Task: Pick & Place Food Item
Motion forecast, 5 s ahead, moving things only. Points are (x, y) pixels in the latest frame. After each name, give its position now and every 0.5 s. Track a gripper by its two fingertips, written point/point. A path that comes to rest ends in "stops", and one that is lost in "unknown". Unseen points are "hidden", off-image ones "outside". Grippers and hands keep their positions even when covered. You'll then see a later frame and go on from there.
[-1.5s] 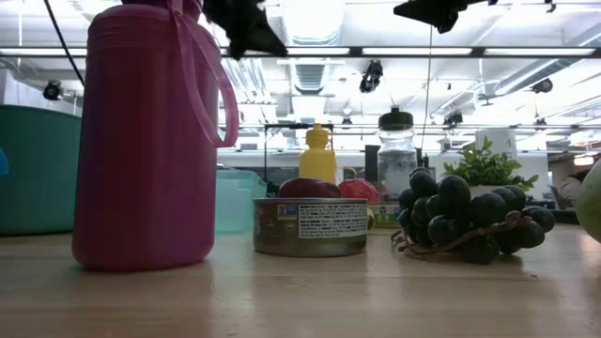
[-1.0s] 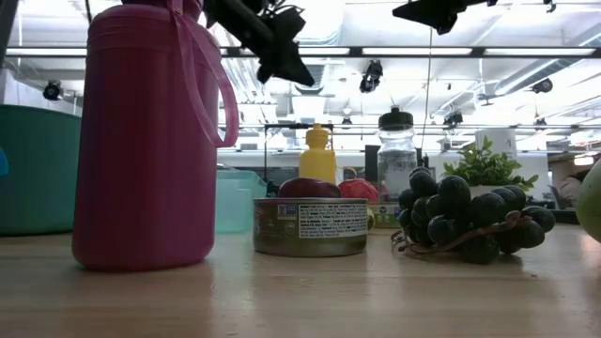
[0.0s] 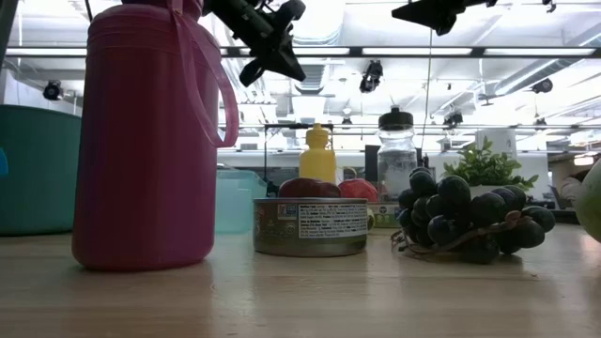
robot's left gripper: (304, 78)/(304, 78) (306, 78)/(306, 78) (302, 84)/(303, 83) (294, 94)/(313, 79) (303, 99)/(322, 85) (315, 118)/(333, 109) (311, 131)/(330, 123) (310, 139)/(328, 134) (310, 139)/(326, 135) stops

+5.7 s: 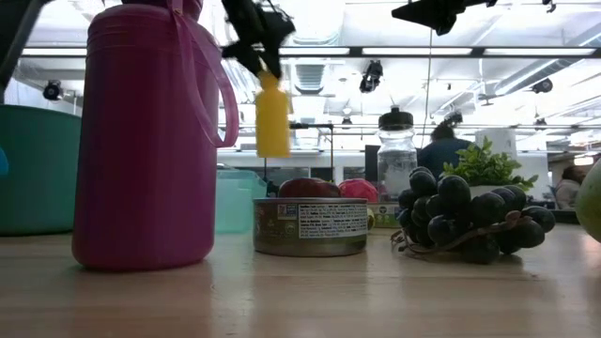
small yellow bottle: (272, 117) (226, 96) hidden hidden hidden hidden hidden hidden hidden hidden hidden
robot's left gripper: (265, 79)/(277, 77) (209, 67)/(225, 66) (165, 85)/(183, 84) (144, 102)/(163, 103) (145, 106)/(164, 106) (135, 115)/(154, 115) (133, 122)/(153, 123) (133, 129)/(153, 131) (132, 136)/(152, 137) (130, 140)/(152, 142) (128, 141)/(155, 142)

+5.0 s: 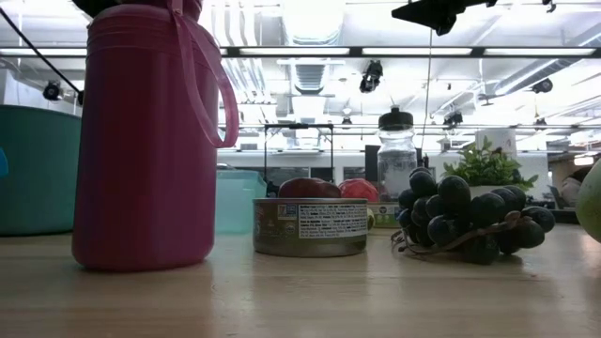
robot's left gripper: (129, 141)/(155, 142) (134, 120)/(160, 120) (169, 89)/(192, 85) (240, 83)/(260, 73) (292, 100)/(308, 90) (287, 87)/(303, 77) (276, 72)/(289, 62) stops

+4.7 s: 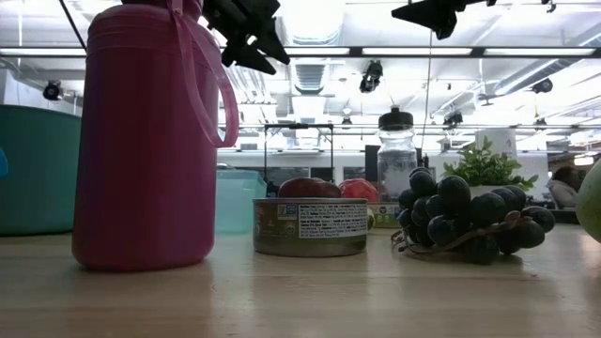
robot's right gripper: outside/(390, 15) outside/(403, 23) (399, 18)/(417, 34) (397, 49)/(422, 59) (384, 75)/(408, 83) (384, 97)/(413, 103) (377, 106)/(406, 111) (377, 111)/(407, 116) (377, 116)/(407, 122) (381, 125)/(412, 130) (380, 134)/(411, 139)

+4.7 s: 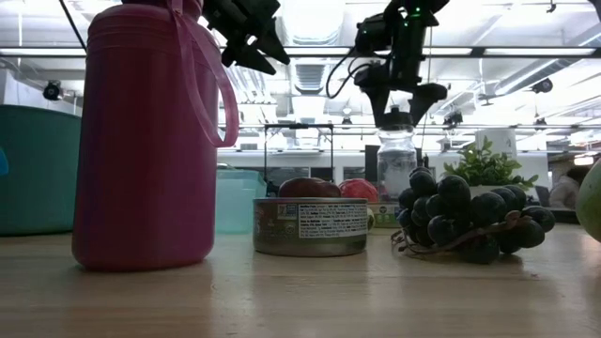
clear bottle with black cap: (397, 162) (396, 162) (396, 162) (395, 162) (394, 162) (394, 162) (393, 157) (389, 148) (375, 133) (356, 133) (344, 134)
robot's right gripper: (378, 127)/(408, 133) (378, 132)/(409, 138) (376, 133)/(407, 138) (377, 133)/(407, 138) (378, 133)/(406, 138) (378, 133)/(406, 138) (378, 131)/(406, 137) (376, 114)/(404, 121) (363, 99)/(389, 108) (352, 98)/(376, 110) (339, 102)/(364, 114)

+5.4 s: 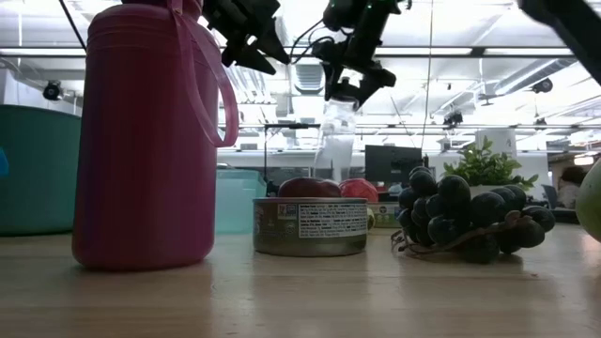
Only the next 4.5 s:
clear bottle with black cap: (336, 134) (327, 138) (322, 146) (323, 153) (320, 161) stops
robot's right gripper: (329, 101)/(354, 111) (318, 105)/(343, 116) (312, 115)/(337, 124) (311, 126)/(337, 134) (309, 130)/(335, 138) (309, 130)/(335, 139) (305, 129)/(334, 139) (306, 129)/(334, 138) (312, 117)/(341, 129) (343, 78)/(369, 90)

